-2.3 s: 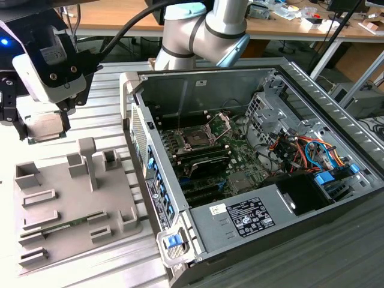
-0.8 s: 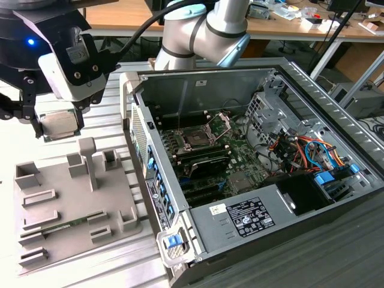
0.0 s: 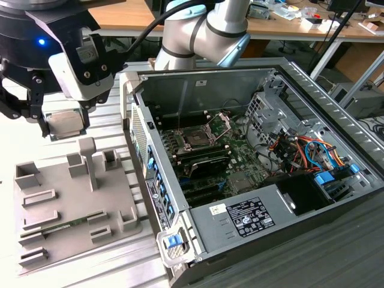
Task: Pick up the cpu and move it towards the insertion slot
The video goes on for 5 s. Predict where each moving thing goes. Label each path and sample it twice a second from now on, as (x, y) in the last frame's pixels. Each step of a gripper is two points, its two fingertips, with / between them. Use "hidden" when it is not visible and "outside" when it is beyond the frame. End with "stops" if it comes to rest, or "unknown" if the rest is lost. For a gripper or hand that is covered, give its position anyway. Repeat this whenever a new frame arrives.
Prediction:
silver square CPU: (66, 124) (70, 124) (73, 123) (77, 123) (81, 122) (84, 122) (88, 121) (92, 121) (95, 121) (98, 120) (102, 120)
gripper: (83, 122)/(48, 129) (86, 121)/(51, 129) (90, 121)/(56, 128) (93, 120)/(59, 128) (97, 120)/(64, 127) (100, 120)/(67, 127) (105, 119)/(72, 126) (107, 119)/(75, 126) (110, 118)/(78, 125) (113, 118)/(81, 125) (117, 118)/(86, 124)

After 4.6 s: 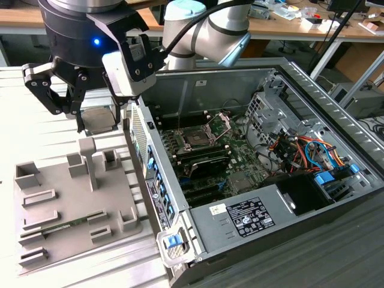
silver square CPU: (99, 120) (102, 120) (105, 119) (108, 119) (110, 119) (112, 118) (116, 118) (121, 117) (126, 117) (129, 117) (131, 116)
gripper: (114, 118)/(82, 125) (118, 117)/(86, 124) (120, 117)/(89, 124) (122, 117)/(91, 124) (124, 117)/(94, 123) (126, 116)/(96, 123) (129, 116)/(99, 123) (134, 116)/(105, 122) (139, 115)/(110, 121) (142, 115)/(113, 121) (144, 115)/(116, 121)

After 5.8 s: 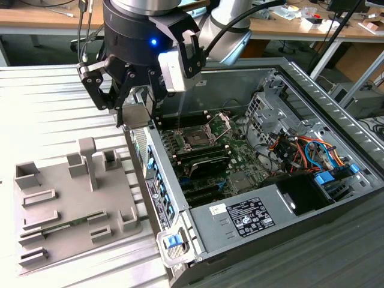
silver square CPU: (136, 116) (138, 116) (141, 115) (144, 115) (146, 115) (149, 114) (152, 114) (155, 114) (159, 113) (162, 113) (164, 112)
gripper: (149, 114)/(120, 120) (151, 114)/(123, 120) (153, 113)/(126, 119) (156, 113)/(128, 119) (158, 113)/(131, 119) (161, 113)/(134, 119) (163, 112)/(137, 118) (165, 112)/(139, 118) (167, 112)/(141, 118) (175, 111)/(150, 117) (177, 111)/(152, 116)

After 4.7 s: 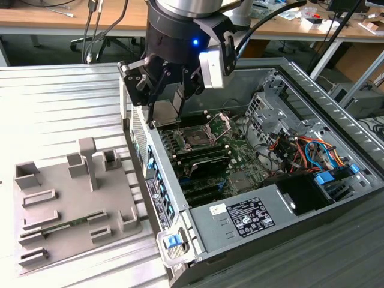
silver square CPU: (164, 113) (165, 112) (166, 110) (167, 109) (168, 108) (168, 108) (169, 108) (170, 107) (172, 107) stops
gripper: (176, 111)/(150, 117) (178, 110)/(153, 116) (179, 109)/(154, 115) (179, 108)/(154, 113) (179, 106)/(154, 112) (179, 106)/(154, 112) (180, 106)/(155, 112) (181, 106)/(157, 111) (182, 106)/(158, 111) stops

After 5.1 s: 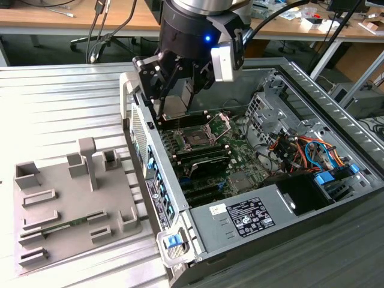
silver square CPU: (174, 107) (175, 107) (176, 107) (177, 106) (178, 106) (179, 106) (180, 106) (181, 105) (182, 105) stops
gripper: (184, 106)/(160, 111) (185, 105)/(161, 110) (186, 105)/(162, 110) (186, 105)/(163, 110) (187, 105)/(164, 110) (188, 104)/(165, 109) (190, 104)/(166, 109) (191, 104)/(168, 109) (192, 104)/(169, 109) stops

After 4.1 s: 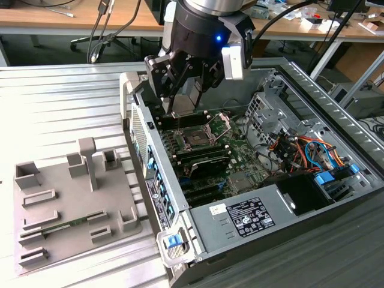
silver square CPU: (182, 105) (184, 105) (185, 105) (187, 105) (188, 104) (190, 104) (191, 104) (193, 104) (194, 104) stops
gripper: (192, 104)/(169, 109) (193, 103)/(170, 108) (194, 103)/(172, 108) (196, 103)/(173, 108) (197, 103)/(175, 108) (198, 103)/(176, 108) (200, 103)/(178, 107) (201, 102)/(179, 107) (202, 102)/(180, 107) stops

